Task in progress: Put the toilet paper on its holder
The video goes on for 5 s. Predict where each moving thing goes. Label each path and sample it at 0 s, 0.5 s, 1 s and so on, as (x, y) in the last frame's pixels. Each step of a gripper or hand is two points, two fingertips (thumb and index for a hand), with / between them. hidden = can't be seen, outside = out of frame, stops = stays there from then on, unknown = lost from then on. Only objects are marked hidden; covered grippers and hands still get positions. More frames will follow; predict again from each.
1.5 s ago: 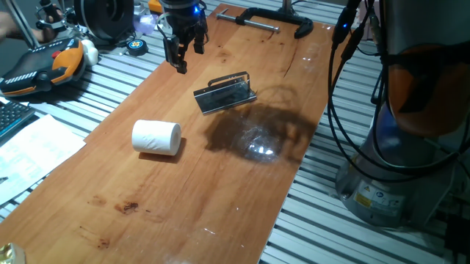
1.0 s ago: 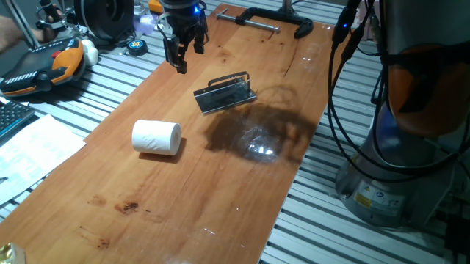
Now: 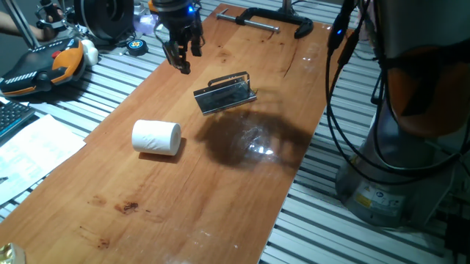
operator's hand: (53, 31)/(60, 23) (53, 29)/(59, 19) (54, 27)/(59, 15) (54, 25)/(57, 12) outside outside outside (38, 10)/(44, 4) (35, 16)/(43, 11) (34, 21)/(43, 17) (35, 22)/(43, 18)
gripper: (187, 75)/(198, 59) (192, 72)/(196, 65) (194, 68)/(194, 68) (194, 68)/(194, 68) (193, 69)/(193, 69) (192, 69)/(192, 69) (165, 86)/(171, 79) (150, 111)/(163, 94) (146, 129)/(161, 109) (146, 139)/(160, 118) (149, 143)/(162, 122)

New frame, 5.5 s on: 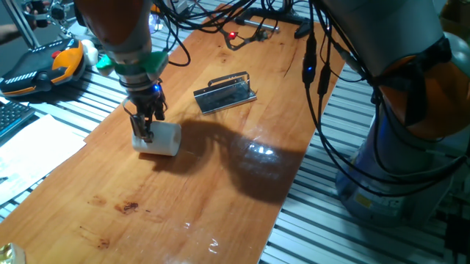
white toilet paper roll: (156, 138) (156, 139) (157, 140) (155, 138) (151, 127) (150, 114) (152, 102) (157, 98) (159, 98) (158, 98) (155, 99)
operator's hand: (35, 23)/(43, 18) (36, 23)/(44, 19) (37, 24)/(45, 20) (36, 22)/(44, 18) (34, 15)/(42, 11) (36, 11)/(44, 6) (38, 7)/(45, 1) stops
gripper: (150, 143)/(162, 122) (152, 146)/(164, 125) (153, 150)/(164, 129) (153, 146)/(160, 132) (145, 134)/(156, 119) (141, 119)/(154, 107) (142, 106)/(157, 95) (147, 101)/(164, 93) (148, 100)/(166, 93) (147, 99)/(166, 94) (143, 98)/(162, 95)

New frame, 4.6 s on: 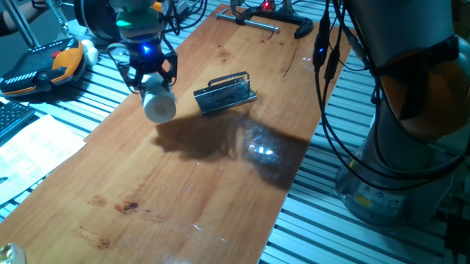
white toilet paper roll: (158, 98) (154, 99) (150, 99) (150, 100) (152, 99) (171, 97) (185, 94) (192, 93) (195, 92) (198, 90) (200, 88)
operator's hand: (43, 8)/(49, 2) (41, 9)/(47, 3) (39, 9)/(45, 4) (38, 11)/(45, 5) (42, 12)/(49, 6) (49, 14)/(56, 7) (54, 14)/(61, 8) (56, 14)/(63, 7) (58, 14)/(64, 7) stops
gripper: (147, 99)/(166, 94) (141, 98)/(161, 96) (140, 96)/(160, 97) (140, 95)/(159, 98) (142, 93)/(161, 99) (162, 91)/(178, 99) (180, 88)/(194, 98) (188, 82)/(200, 94) (190, 84)/(202, 95) (191, 84)/(203, 95) (195, 81)/(207, 92)

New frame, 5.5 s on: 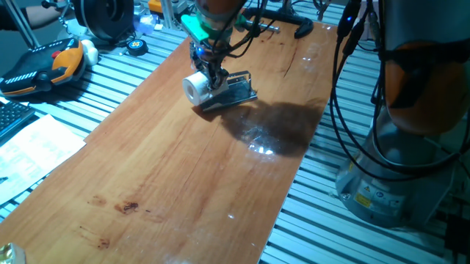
white toilet paper roll: (206, 86) (207, 86) (206, 84) (206, 84) (206, 83) (206, 83) (207, 83) (213, 81) (222, 79) (228, 78) (232, 78)
gripper: (201, 77)/(211, 89) (204, 78)/(214, 90) (203, 77)/(211, 89) (203, 77)/(211, 89) (204, 77)/(211, 89) (204, 77)/(211, 89) (204, 77)/(211, 89) (211, 75)/(219, 86) (219, 73)/(227, 84) (225, 72)/(233, 83) (230, 71)/(238, 82)

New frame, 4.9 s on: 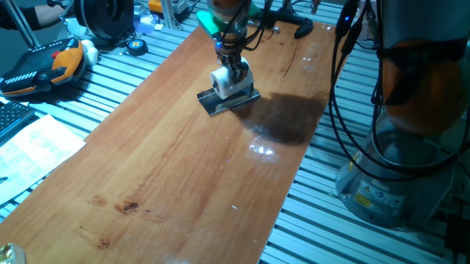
operator's hand: (65, 10)/(72, 4) (67, 10)/(73, 4) (66, 10)/(73, 3) (62, 7)/(69, 1) (61, 7)/(68, 1) (60, 10)/(67, 4) (55, 13)/(62, 6) (47, 16)/(53, 9) (36, 17)/(44, 11) (25, 16)/(33, 9) (20, 12)/(28, 7)
gripper: (229, 71)/(238, 82) (231, 70)/(241, 83) (230, 68)/(242, 82) (225, 62)/(238, 77) (220, 59)/(233, 75) (218, 66)/(231, 83) (213, 74)/(225, 92) (195, 80)/(207, 93) (177, 85)/(191, 97) (169, 101)/(178, 106) (168, 107)/(168, 107)

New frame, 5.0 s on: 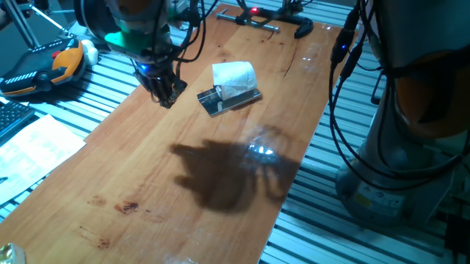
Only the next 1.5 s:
gripper: (168, 107)/(168, 107) (169, 108)/(169, 108) (169, 109)/(169, 109) (173, 118)/(173, 118)

